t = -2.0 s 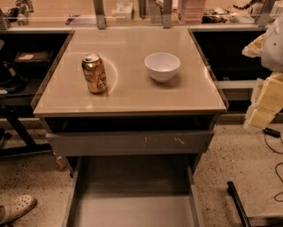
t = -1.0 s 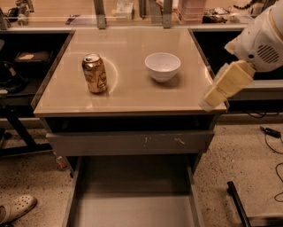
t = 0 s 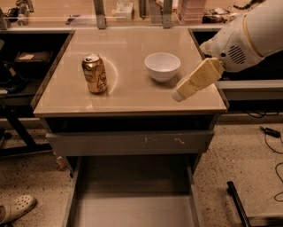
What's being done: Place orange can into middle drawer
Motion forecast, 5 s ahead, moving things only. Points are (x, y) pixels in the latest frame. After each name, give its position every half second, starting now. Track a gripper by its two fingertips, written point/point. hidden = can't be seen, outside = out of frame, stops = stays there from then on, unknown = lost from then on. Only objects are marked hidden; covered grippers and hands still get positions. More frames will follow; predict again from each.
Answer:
orange can: (95, 74) (95, 74) (95, 74) (95, 74) (95, 74) (95, 74) (95, 74) (95, 74) (95, 74) (86, 77) (60, 88)
robot gripper: (176, 98)/(201, 47) (139, 105)/(160, 53) (125, 104)/(145, 53) (122, 97)/(143, 50) (119, 88)/(139, 46) (117, 84)/(136, 44) (108, 86)/(130, 45) (98, 87)/(122, 47) (92, 89)/(116, 49) (76, 94)/(102, 54) (52, 112)/(83, 69)

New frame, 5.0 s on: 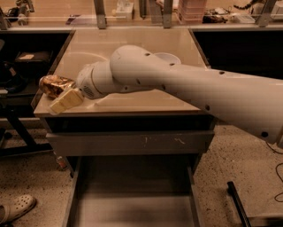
robot gripper: (52, 112)/(83, 69) (53, 111)/(83, 69) (53, 107)/(79, 69) (49, 106)/(72, 68) (41, 109)/(64, 71) (42, 109)/(64, 71) (45, 108)/(65, 72) (46, 107)/(65, 72) (50, 103)/(63, 77) (56, 100)/(61, 81) (58, 103)/(63, 83)

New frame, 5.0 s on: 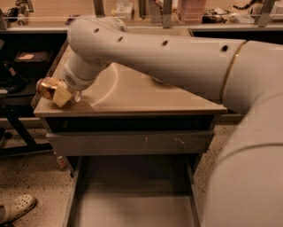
orange can: (59, 90) (70, 102) (78, 115) (82, 129) (85, 147) (90, 164) (99, 179) (103, 181) (117, 188) stops
robot gripper: (58, 103)/(63, 83) (68, 115)/(75, 94) (76, 129)/(83, 107) (80, 143)/(87, 122) (81, 162)/(90, 142) (85, 179)/(95, 160) (94, 192)/(104, 176) (99, 193)/(109, 178) (111, 196)/(123, 184) (111, 194)/(123, 182) (110, 194)/(122, 182)

